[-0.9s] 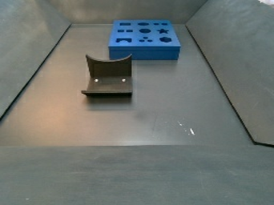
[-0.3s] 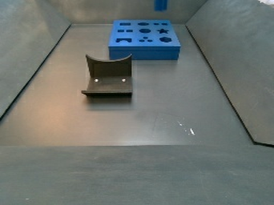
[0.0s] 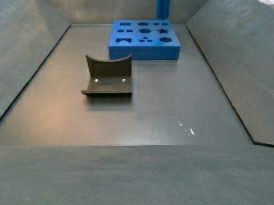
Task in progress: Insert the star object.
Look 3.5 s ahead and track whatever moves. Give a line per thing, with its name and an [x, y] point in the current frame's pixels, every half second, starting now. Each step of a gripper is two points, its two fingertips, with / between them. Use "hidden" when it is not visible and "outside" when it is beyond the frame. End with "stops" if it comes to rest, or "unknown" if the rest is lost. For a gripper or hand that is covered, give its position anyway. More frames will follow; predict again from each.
blue star-shaped peg: [163, 6] [163, 14] [163, 16] [164, 17] [167, 19] [168, 24] [168, 27] [165, 29]
robot gripper: outside [156, 9]/[171, 9] [156, 12]/[171, 12] [158, 12]/[172, 12] [161, 16]/[174, 14] [162, 22]/[175, 20] [163, 25]/[175, 23] [160, 28]/[172, 26]

